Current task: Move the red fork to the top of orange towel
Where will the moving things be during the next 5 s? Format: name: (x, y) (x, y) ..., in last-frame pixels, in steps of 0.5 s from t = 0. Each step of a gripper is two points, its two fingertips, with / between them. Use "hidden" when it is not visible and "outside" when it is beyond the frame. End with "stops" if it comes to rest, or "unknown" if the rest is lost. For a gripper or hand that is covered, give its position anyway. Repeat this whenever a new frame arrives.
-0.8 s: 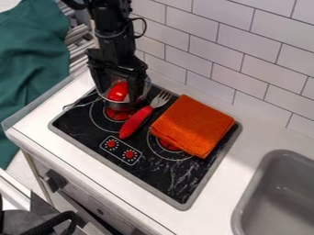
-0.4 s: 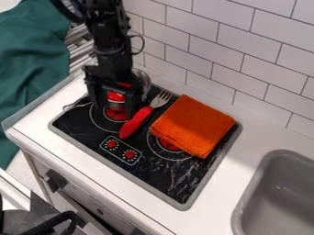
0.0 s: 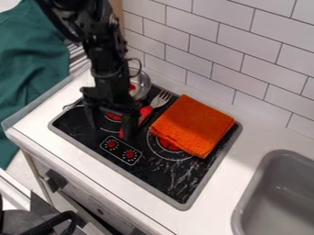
red-handled fork: (144, 114) (144, 114) (144, 114) (142, 117) (140, 121) (161, 120) (193, 120) (204, 128) (200, 129) stops
black robot gripper: (94, 130)/(127, 140) (101, 130)/(136, 144) (114, 127)/(143, 136) (118, 127)/(142, 134) (117, 129)/(137, 138) (138, 128)/(157, 138) (170, 129)/(188, 141) (182, 137)/(200, 147) (179, 134)/(202, 146) (151, 122)/(183, 135) (134, 115)/(172, 128)

